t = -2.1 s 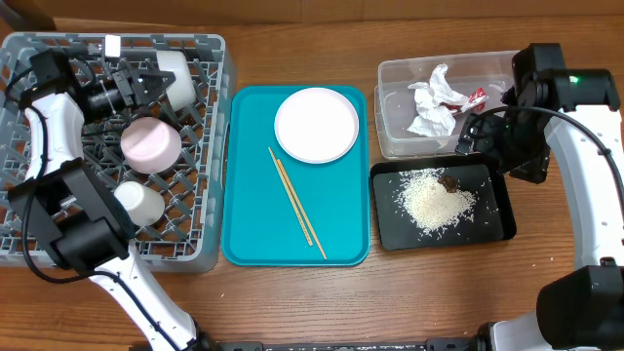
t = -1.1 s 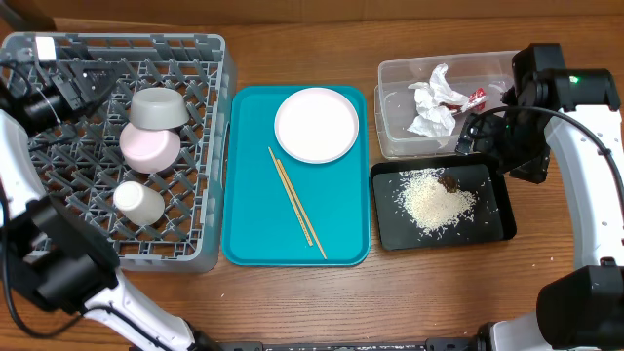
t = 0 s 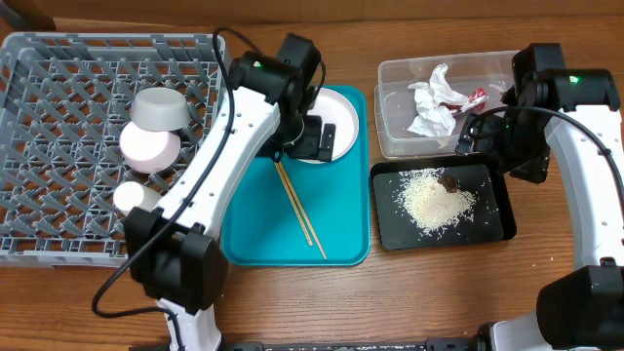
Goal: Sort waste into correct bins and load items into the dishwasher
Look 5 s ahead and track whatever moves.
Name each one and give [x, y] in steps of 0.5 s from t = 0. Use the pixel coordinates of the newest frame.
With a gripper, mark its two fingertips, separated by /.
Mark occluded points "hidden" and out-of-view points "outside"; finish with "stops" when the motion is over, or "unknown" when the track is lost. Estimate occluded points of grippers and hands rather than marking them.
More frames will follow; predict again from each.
wooden chopstick: [291, 196] [291, 196] [291, 196] [290, 196] [284, 200] [275, 205] [265, 195] [235, 156] [194, 145] hidden hidden
robot's left gripper: [274, 159]/[323, 159] [255, 196]/[301, 185] [255, 204]/[299, 194] [255, 214]/[298, 205] [259, 220]/[291, 213] [274, 218]/[276, 217] [272, 211]/[272, 211] [223, 163]/[223, 163] [187, 154]/[201, 154] [224, 154]/[246, 152] [282, 178]/[305, 176]

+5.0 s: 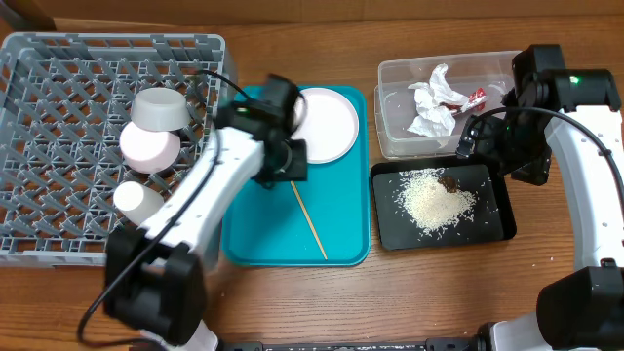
wooden chopstick: [303, 209] [303, 209] [292, 206] [261, 183] [195, 150] hidden hidden hidden hidden hidden hidden
pale pink plate: [316, 125] [316, 125] [321, 123] [321, 123] [321, 123] [321, 123] [321, 123] [321, 123] [301, 140] [279, 159] [254, 119]
robot's left gripper: [280, 175]/[302, 173] [287, 207]/[308, 206] [290, 205]/[290, 205] [258, 177]/[258, 177] [194, 145]/[194, 145] [191, 150]/[218, 147] [272, 123]/[303, 131] [311, 148]/[338, 166] [311, 180]/[318, 184] [314, 178]/[314, 178] [298, 120]/[298, 120]

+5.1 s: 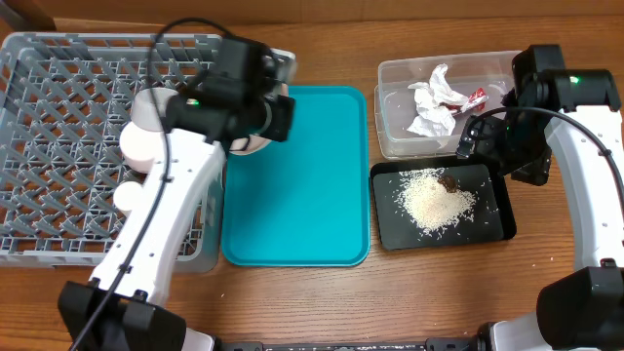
pale pink plate: [249, 111] [215, 103] [207, 121] [203, 132] stops
robot's left gripper: [284, 114]/[285, 114] [235, 100]/[235, 100] [220, 106]/[224, 104] [201, 114]/[230, 100] [168, 134]/[212, 119] [190, 176]/[243, 174] [193, 193]/[246, 195] [185, 207]/[241, 212] stops
robot's right gripper: [460, 157]/[511, 176] [460, 158]/[511, 176] [460, 158]/[511, 176] [460, 156]/[511, 175] [415, 114]/[461, 123] [409, 142]/[457, 145] [430, 164]/[480, 166] [450, 197]/[503, 199] [446, 197]/[499, 199] [458, 203]/[514, 205] [463, 201]/[516, 201]

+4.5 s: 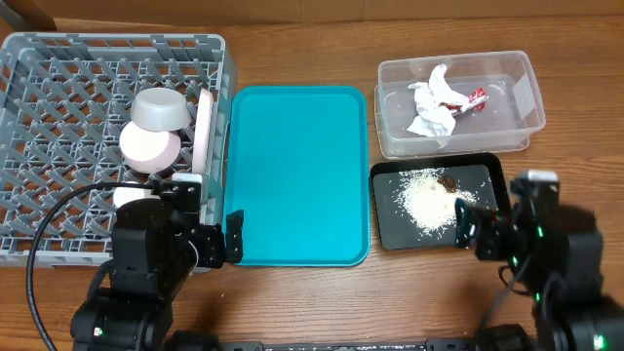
robot's left gripper: [186, 209]/[241, 214] [186, 209]/[241, 214] [186, 209]/[241, 214] [186, 209]/[241, 214] [186, 209]/[241, 214] [186, 210]/[241, 214] [197, 216]/[248, 222] [189, 203]/[240, 205] stops
robot's right gripper: [458, 203]/[514, 205] [463, 201]/[516, 201] [465, 190]/[517, 189] [458, 196]/[507, 196] stops

